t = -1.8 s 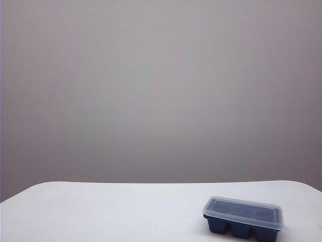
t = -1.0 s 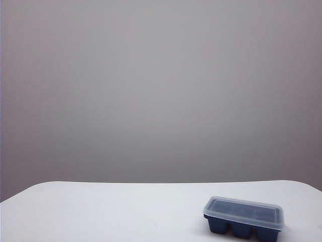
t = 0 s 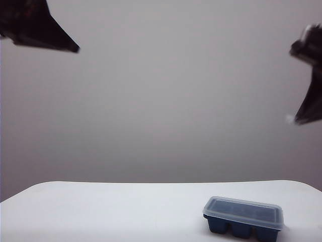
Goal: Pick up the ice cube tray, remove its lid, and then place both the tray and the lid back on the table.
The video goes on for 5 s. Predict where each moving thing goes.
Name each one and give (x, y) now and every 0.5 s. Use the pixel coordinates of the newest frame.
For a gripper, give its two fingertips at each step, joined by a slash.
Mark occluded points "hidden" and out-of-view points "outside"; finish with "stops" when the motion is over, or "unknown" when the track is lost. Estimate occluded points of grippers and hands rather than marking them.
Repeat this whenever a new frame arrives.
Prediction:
dark blue ice cube tray: (243, 220) (243, 220) (243, 220) (243, 220) (241, 218) (224, 191) (181, 109) (165, 91) (148, 72) (132, 57) (125, 53)
translucent plastic lid: (243, 212) (243, 212) (243, 212) (243, 212) (241, 210) (224, 184) (183, 102) (166, 82) (150, 64) (133, 48) (126, 43)
robot's left gripper: (78, 48)/(79, 48) (104, 54)/(105, 54) (106, 56)/(106, 55) (105, 58)/(106, 56) (105, 60)/(106, 59) (102, 63)/(110, 53) (109, 65)/(110, 68) (110, 68)/(110, 71) (111, 60)/(114, 62) (114, 53)/(117, 53) (120, 56)/(122, 52)
robot's right gripper: (300, 117)/(301, 118) (290, 159)/(296, 164) (288, 201)/(303, 217) (286, 202)/(301, 218) (272, 213)/(276, 217) (259, 191)/(261, 194) (214, 109)/(214, 112) (181, 71)/(181, 75) (170, 62)/(170, 66) (165, 63)/(166, 67) (160, 61)/(161, 66)

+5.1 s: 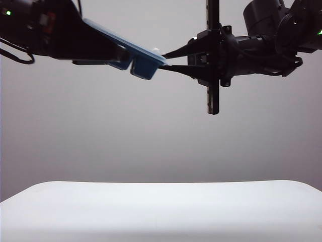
dark blue ice cube tray: (124, 52) (122, 49) (123, 49) (123, 49) (123, 41) (122, 38) (121, 38) (121, 41) (118, 51) (113, 66) (100, 96)
translucent plastic lid: (125, 42) (124, 39) (126, 38) (125, 38) (126, 30) (125, 27) (124, 28) (127, 31) (151, 43) (193, 81) (210, 150)
robot's left gripper: (129, 60)/(131, 56) (133, 60)/(138, 59) (130, 57)/(135, 56) (130, 57)/(134, 56) (125, 50)/(130, 51) (126, 48)/(131, 48) (126, 48)/(131, 49) (126, 52)/(130, 52) (124, 64)/(127, 63) (117, 77)/(121, 79) (112, 94)/(111, 98)
robot's right gripper: (158, 59)/(158, 64) (156, 57)/(156, 62) (159, 57)/(159, 61) (177, 57)/(177, 71) (181, 46)/(180, 67) (165, 45)/(165, 66) (165, 52)/(165, 60) (166, 55)/(166, 58) (170, 40)/(170, 42) (235, 55)/(235, 57) (243, 115)/(243, 117)

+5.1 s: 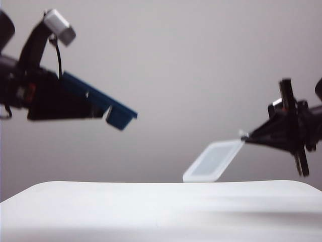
dark blue ice cube tray: (98, 101) (101, 144) (104, 178) (51, 203) (50, 203) (54, 206) (65, 215) stops
translucent plastic lid: (213, 161) (219, 198) (225, 214) stops
robot's left gripper: (106, 107)/(105, 111) (109, 148)/(109, 154) (107, 154)/(109, 162) (102, 160)/(107, 170) (46, 138)/(67, 156) (26, 177)/(51, 194) (41, 154)/(66, 164) (23, 79)/(53, 79) outside outside outside
robot's right gripper: (243, 134)/(243, 136) (249, 174)/(250, 176) (253, 178)/(262, 193) (252, 176)/(261, 192) (239, 148)/(246, 164) (218, 138)/(225, 154) (219, 137)/(222, 147) (245, 114)/(246, 115) (294, 73)/(295, 74) outside outside

